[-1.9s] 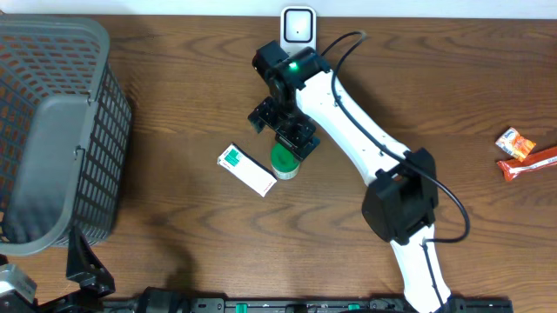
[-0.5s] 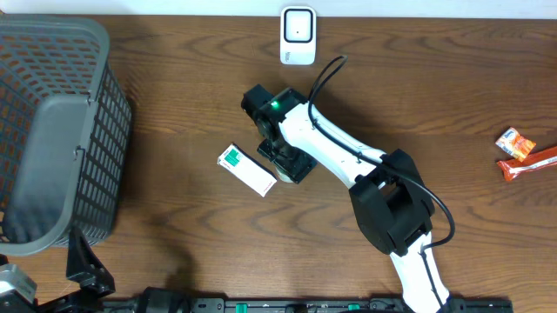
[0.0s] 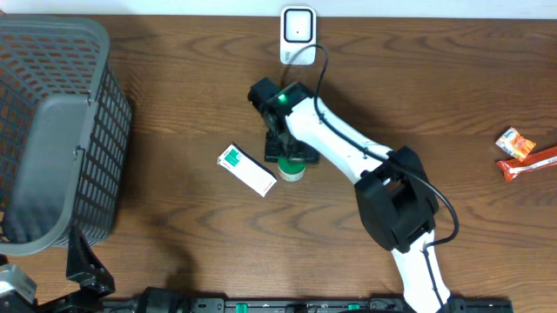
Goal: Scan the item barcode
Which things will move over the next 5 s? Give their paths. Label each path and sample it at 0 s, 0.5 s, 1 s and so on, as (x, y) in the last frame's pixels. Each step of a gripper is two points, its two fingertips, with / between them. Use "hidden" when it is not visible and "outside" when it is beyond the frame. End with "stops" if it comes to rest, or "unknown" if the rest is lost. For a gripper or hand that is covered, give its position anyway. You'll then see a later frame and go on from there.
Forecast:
white bottle with green lid: (292, 163) (298, 164) (298, 164) (299, 164) (303, 160) (311, 155) (310, 155) (310, 155) (310, 155) (314, 156) (321, 153)
robot's right gripper: (279, 160)/(309, 160) (282, 152)/(323, 140) (276, 150)/(310, 173) (284, 163)/(304, 182) (291, 163)/(317, 169) (298, 145)/(337, 129) (289, 135)/(321, 160) (297, 138)/(311, 173) (307, 142)/(315, 171) (307, 149)/(321, 167) (314, 154)/(338, 150)

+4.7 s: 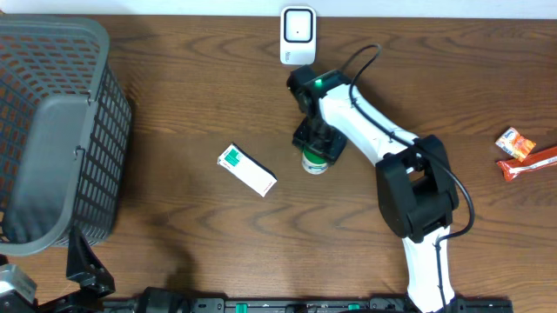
white bottle with green lid: (316, 156) (324, 150) (330, 145) (330, 146) (330, 147) (319, 149) (309, 151) (305, 150) hidden hidden hidden
robot's right gripper: (308, 151)/(329, 161) (315, 151)/(341, 139) (309, 151)/(349, 149) (308, 142)/(343, 149) (317, 149)/(340, 155) (310, 151)/(337, 156) (290, 156)/(316, 162) (283, 125)/(307, 127) (288, 29)/(314, 27) (288, 19)/(313, 19) (298, 41)/(323, 40)

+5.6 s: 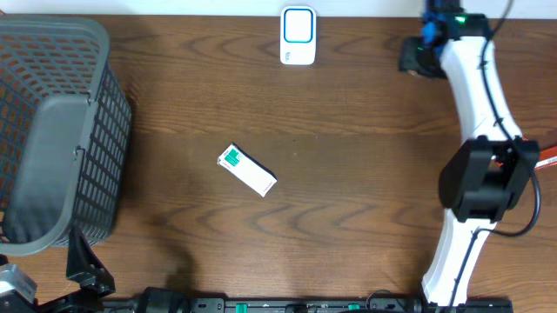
white bottle with green lid: (419, 62) (461, 105) (480, 106) (482, 101) (477, 96) (477, 96) (477, 96) (477, 96) hidden (485, 96) hidden
small orange snack packet: hidden (517, 146) (532, 152) (544, 158) (546, 158) (546, 158) (546, 158) (546, 158) hidden (546, 158) (546, 158)
red snack bar: (532, 163) (532, 163) hidden hidden (547, 183) (547, 183) (547, 183) (547, 183) (547, 183) hidden hidden
robot's right gripper: (412, 68)/(439, 73) (449, 107)/(472, 117) (488, 124)/(523, 147) (425, 75)/(460, 86) (338, 96)/(362, 97) (320, 103)/(325, 102) (399, 85)/(412, 90) (424, 94)/(440, 100) (459, 105)/(474, 112) (482, 119)/(497, 126) (451, 118)/(469, 127)

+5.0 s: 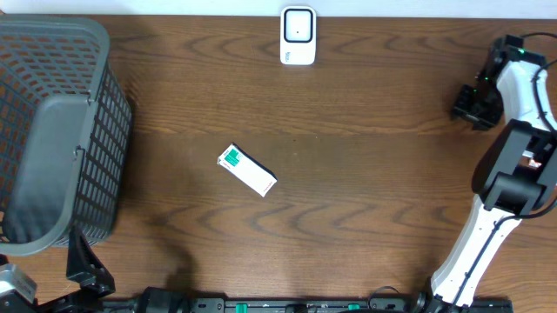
white bottle with green lid: hidden (470, 91) (470, 91) (470, 91) (480, 95) (509, 111) (527, 119) (531, 121) stops
robot's right gripper: (451, 118)/(469, 127) (376, 107)/(415, 115) (404, 64)/(411, 66) (424, 70)/(424, 70) (469, 85)/(469, 85) (496, 100)/(496, 100) (503, 116)/(513, 120) (377, 88)/(410, 95) (275, 173)/(275, 173) (243, 207)/(243, 207) (262, 177)/(262, 177)

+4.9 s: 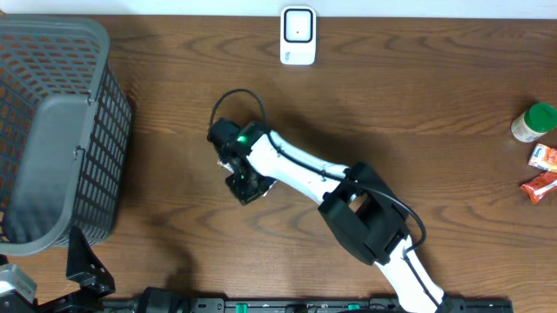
white and green box: (247, 170) (251, 155) (251, 155) (253, 156) (267, 161) (272, 163) (272, 163) (272, 163) (277, 170) (277, 168) (270, 154)
robot's right gripper: (252, 195)/(252, 195) (273, 135)/(273, 135) (212, 136)/(212, 136) (226, 158)/(226, 158) (266, 179)/(266, 179) (237, 159)/(272, 136) (259, 177)/(290, 156) (266, 173)/(295, 158) (278, 173)/(289, 168) (278, 177)/(287, 174) (271, 166)/(277, 163)

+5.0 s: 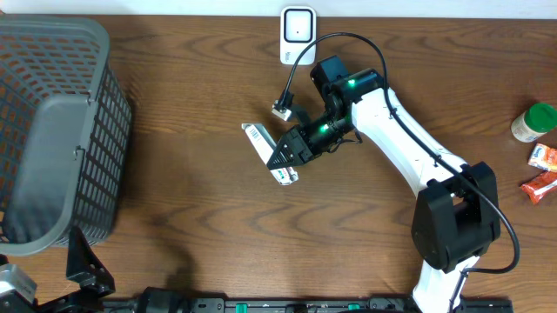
white and green box: (270, 154) (274, 143) (298, 76) (333, 21) (332, 21) (339, 36) (400, 71) (461, 114) (479, 131) (486, 137) (486, 137)
robot's right gripper: (271, 166)/(277, 163) (275, 153)/(282, 149) (305, 85)/(315, 79) (339, 35)/(349, 28) (336, 32)/(342, 24) (330, 46)/(335, 37) (406, 80)/(417, 73) (466, 137)/(479, 138) (458, 116)/(502, 127) (421, 60)/(482, 64) (507, 115)/outside

